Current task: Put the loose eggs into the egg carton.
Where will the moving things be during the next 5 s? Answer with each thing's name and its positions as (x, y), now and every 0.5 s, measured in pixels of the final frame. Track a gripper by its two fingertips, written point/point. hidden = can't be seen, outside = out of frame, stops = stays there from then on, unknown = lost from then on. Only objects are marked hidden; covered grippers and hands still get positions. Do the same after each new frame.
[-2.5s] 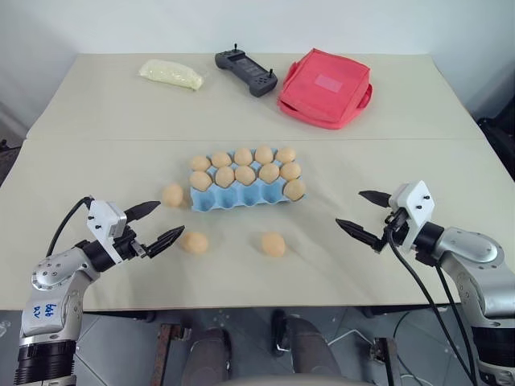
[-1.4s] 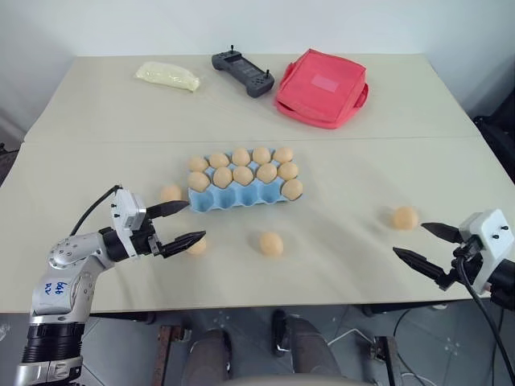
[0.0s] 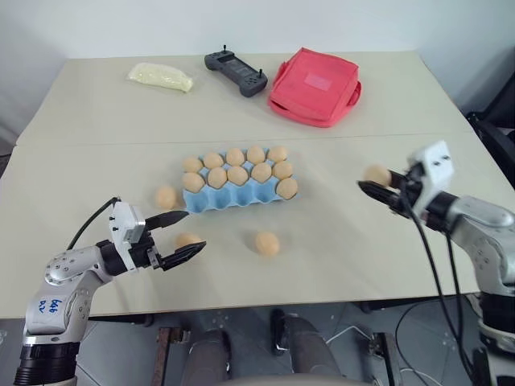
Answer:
brown egg: (377, 176) (278, 176) (259, 187) (262, 189) (258, 189) (258, 189) (257, 189) (255, 190) (251, 190) hidden (251, 189)
brown egg: (267, 244) (267, 245) (263, 244) (266, 244) (262, 243) (262, 237) (255, 209) (247, 181) (233, 171) (226, 191) (229, 195)
brown egg: (188, 244) (188, 246) (185, 246) (187, 246) (184, 246) (184, 247) (183, 247) (181, 248) stops
brown egg: (166, 198) (164, 199) (160, 199) (163, 199) (159, 199) (158, 200) (157, 201) (155, 201) (151, 203) stops
left gripper: (189, 213)/(207, 242) (183, 211)/(201, 239) (179, 212)/(200, 240) (177, 209)/(199, 236) (163, 208)/(186, 236) (155, 219)/(177, 246) (155, 218)/(178, 246) (155, 217)/(178, 246) (154, 217)/(179, 245) (152, 218)/(178, 246) (143, 213)/(172, 239)
right gripper: (381, 169)/(357, 182) (282, 168)/(262, 186) (257, 167)/(241, 189) (281, 173)/(264, 203) (335, 227)/(327, 260) (300, 206)/(294, 240) (277, 185)/(270, 214) (254, 164)/(245, 188) (232, 158)/(221, 180) (217, 169)/(208, 195) (239, 155)/(229, 189)

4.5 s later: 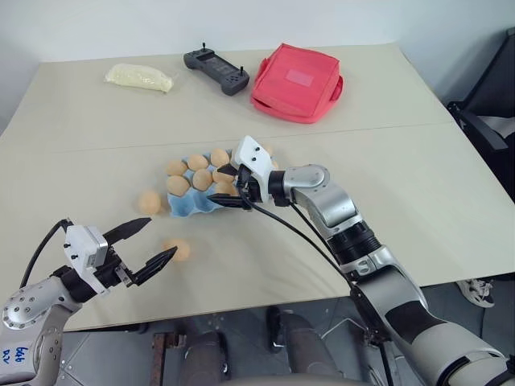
brown egg: (176, 250) (177, 249) (177, 250) (178, 249) (177, 249) (177, 249) (187, 230) (202, 196) (203, 199) stops
left gripper: (152, 218)/(178, 246) (141, 212)/(171, 238) (120, 214)/(157, 234) (115, 229)/(156, 242) (141, 236)/(179, 246) (165, 235)/(196, 244) (177, 220)/(203, 227) (192, 187)/(218, 194) (194, 179)/(228, 192) (163, 193)/(196, 206) (113, 229)/(149, 236)
right gripper: (216, 170)/(207, 196) (243, 156)/(234, 190) (290, 170)/(288, 207) (286, 178)/(287, 214) (283, 183)/(285, 217) (283, 183)/(285, 218) (285, 184)/(287, 219) (288, 184)/(289, 219) (291, 183)/(290, 217) (290, 170)/(280, 200) (290, 170)/(279, 197)

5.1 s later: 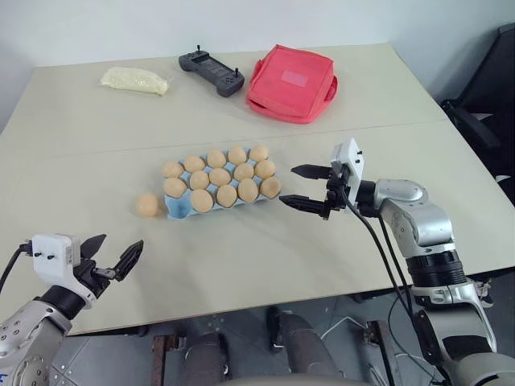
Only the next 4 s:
brown egg: (248, 191) (261, 190) (261, 190) (260, 189) stops
brown egg: (227, 195) (240, 194) (239, 194) (238, 194) stops
brown egg: (201, 200) (215, 197) (214, 197) (213, 198) stops
brown egg: (147, 205) (162, 198) (162, 199) (161, 200) (158, 199) (153, 191) (162, 190) (175, 196) (187, 201)
left gripper: (106, 234)/(143, 240) (108, 227)/(145, 232) (126, 193)/(162, 200) (141, 182)/(174, 190) (151, 190)/(180, 200) (145, 183)/(171, 187) (149, 172)/(177, 181) (153, 168)/(181, 181) (145, 166)/(175, 185)
right gripper: (291, 170)/(278, 197) (291, 167)/(278, 196) (295, 171)/(284, 202) (299, 171)/(288, 202) (304, 170)/(292, 200) (305, 170)/(293, 200) (306, 169)/(294, 199) (308, 169)/(295, 199) (311, 167)/(297, 199)

